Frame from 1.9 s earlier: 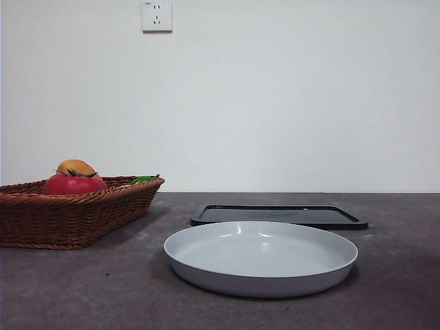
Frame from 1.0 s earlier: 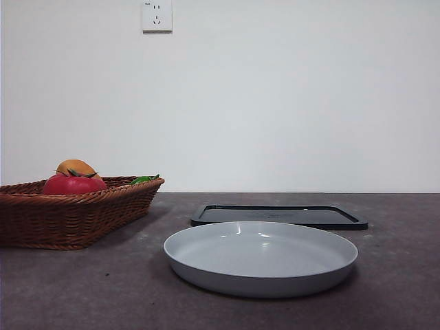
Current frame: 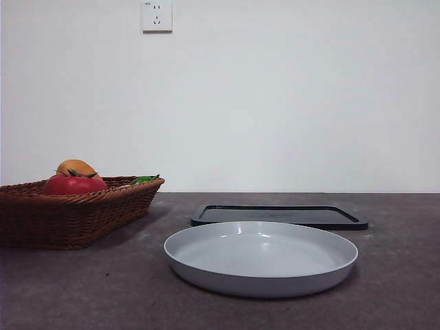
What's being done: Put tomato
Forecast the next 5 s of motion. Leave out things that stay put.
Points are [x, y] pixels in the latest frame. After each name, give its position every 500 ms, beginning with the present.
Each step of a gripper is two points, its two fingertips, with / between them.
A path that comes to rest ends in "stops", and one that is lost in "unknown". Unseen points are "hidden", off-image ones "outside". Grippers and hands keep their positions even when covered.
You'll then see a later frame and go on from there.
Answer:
red tomato: [75, 201] [75, 201] [75, 201] [75, 201] [75, 201] [75, 201] [75, 201] [74, 201] [78, 183] [94, 112] [176, 99]
left gripper: outside outside outside outside [18, 107]/[73, 88] [42, 148]/[93, 140] [52, 180]/[101, 177] [57, 201]/[103, 200] [63, 187]/[104, 183] [77, 118]/[118, 107] [158, 109]/[200, 86]

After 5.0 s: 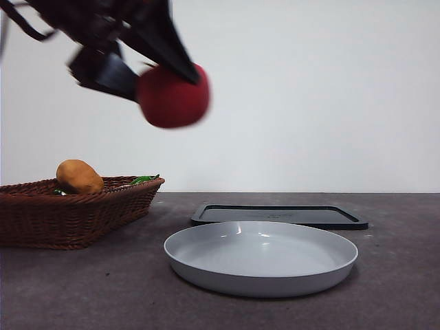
red tomato: [173, 95] [243, 190] [248, 218] [250, 228] [251, 227] [252, 227] [252, 227] [252, 227] [252, 227] [252, 227] [256, 195]
left gripper: [155, 105]/[197, 82] [225, 191]/[272, 184] [230, 216]/[277, 213] [230, 225]/[283, 222] [212, 162]/[268, 144] [122, 69]/[171, 28] [40, 46]/[77, 0] [39, 44]/[76, 0] stops
right gripper: outside outside outside outside outside outside [378, 11]/[416, 25] [294, 51]/[339, 86] [234, 146]/[286, 165] [216, 217]/[271, 218] [224, 200]/[273, 195]

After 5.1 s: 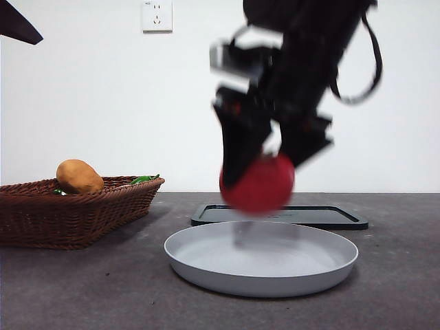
red tomato: [257, 181] [280, 128] [271, 184] [272, 196] stops
left gripper: [39, 42]/[76, 0] [39, 42]/[76, 0] [39, 42]/[76, 0] [39, 42]/[76, 0] [39, 42]/[76, 0] [39, 42]/[76, 0] [39, 42]/[76, 0] [39, 42]/[76, 0] [47, 16]/[83, 0] [51, 3]/[87, 0] [50, 3]/[87, 0]
right gripper: [228, 188]/[274, 181] [258, 132]/[293, 130] [251, 188]/[282, 185] [260, 163]/[296, 163] [280, 67]/[327, 75] outside outside outside outside outside outside

